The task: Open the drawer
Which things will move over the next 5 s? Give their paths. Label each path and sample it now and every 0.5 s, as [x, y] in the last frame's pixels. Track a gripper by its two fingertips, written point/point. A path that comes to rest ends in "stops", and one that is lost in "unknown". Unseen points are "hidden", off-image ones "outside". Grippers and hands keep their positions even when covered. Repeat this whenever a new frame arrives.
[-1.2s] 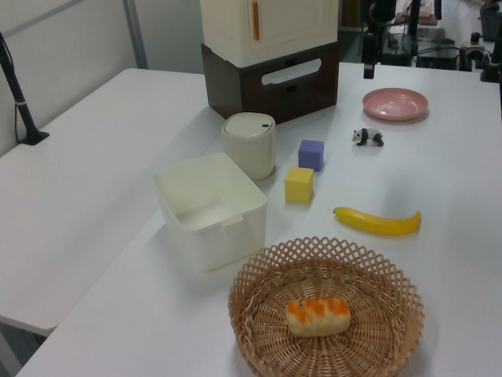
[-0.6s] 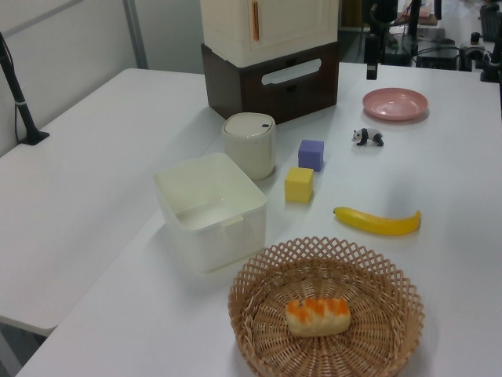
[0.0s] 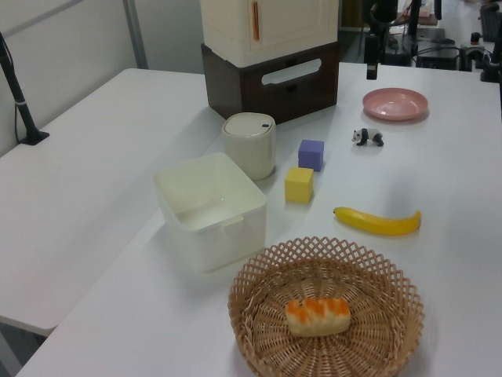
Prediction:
gripper: [379, 63]/[372, 79] [379, 63]/[372, 79] [379, 64]/[371, 79] [376, 65]/[376, 80] [364, 67]/[383, 80] [320, 56]/[339, 78] [307, 64]/[325, 89] [302, 66]/[318, 90] [295, 62]/[306, 83] [294, 65]/[305, 84] [293, 73]/[300, 85]

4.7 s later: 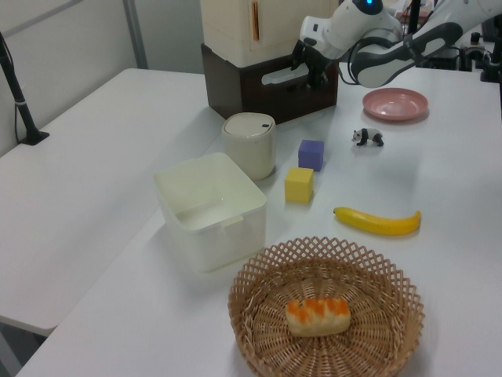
brown drawer with white handle: [289, 74] [289, 74] [289, 74] [291, 76] [297, 80] [299, 83] stops
gripper: [294, 69]/[303, 85] [294, 74]/[299, 83] [294, 74]/[297, 79] [298, 76]/[301, 81] [310, 84]/[313, 89] [315, 90]/[319, 95] [310, 81]/[321, 97] [313, 74]/[331, 97] [317, 79]/[333, 102] [343, 79]/[350, 100] [362, 76]/[358, 93]

